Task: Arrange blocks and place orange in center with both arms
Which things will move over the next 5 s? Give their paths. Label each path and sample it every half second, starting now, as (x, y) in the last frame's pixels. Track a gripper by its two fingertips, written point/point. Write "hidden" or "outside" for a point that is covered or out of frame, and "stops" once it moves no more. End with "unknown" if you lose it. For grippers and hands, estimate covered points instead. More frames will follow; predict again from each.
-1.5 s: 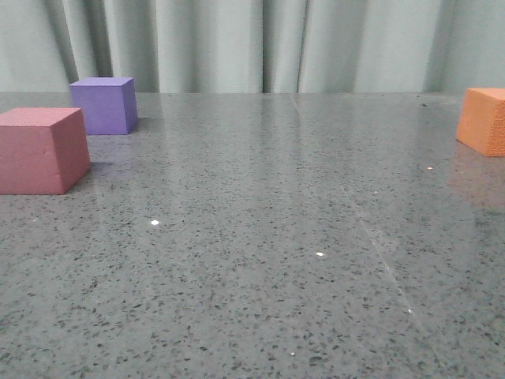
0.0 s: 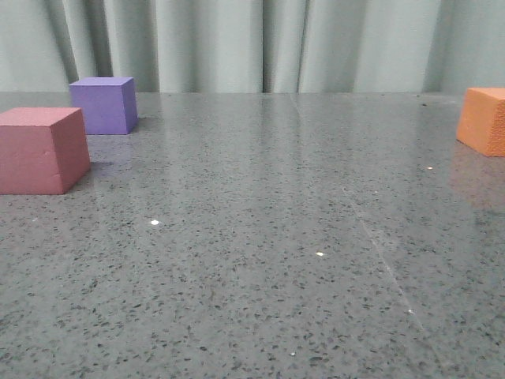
orange foam block: (496, 122) (496, 122) (496, 122) (496, 122) (496, 122) (496, 122) (496, 122) (417, 59) (301, 72) (265, 111) (260, 121)
robot's right gripper: outside outside outside outside (487, 51)/outside (476, 98)/outside (480, 114)/outside (407, 43)/(450, 50) (270, 60)/(314, 67) (243, 103)/(286, 109) (235, 117)/(291, 124)

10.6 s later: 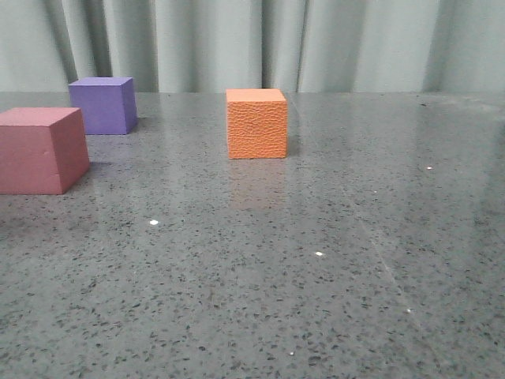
orange foam block: (256, 123) (256, 123) (256, 123) (256, 123) (256, 123) (256, 123) (256, 123) (250, 99) (239, 60) (184, 44) (98, 42)
robot's left gripper: outside outside outside outside (224, 34)/(289, 22) (223, 51)/(287, 42) (223, 99)/(285, 92) (235, 118)/(281, 113) (236, 84)/(276, 79) (143, 11)/(185, 6) (35, 17)/(80, 16)

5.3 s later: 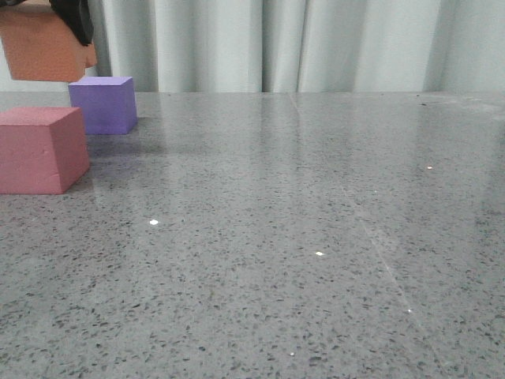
orange foam block: (47, 42) (62, 73) (74, 102) (78, 117) (79, 120) stops
robot's left gripper: (36, 33)/(80, 31) (54, 66)/(95, 63) (68, 101)/(107, 99) (69, 107)/(108, 104) (70, 116)/(111, 113) (71, 112)/(120, 109) outside outside outside outside outside

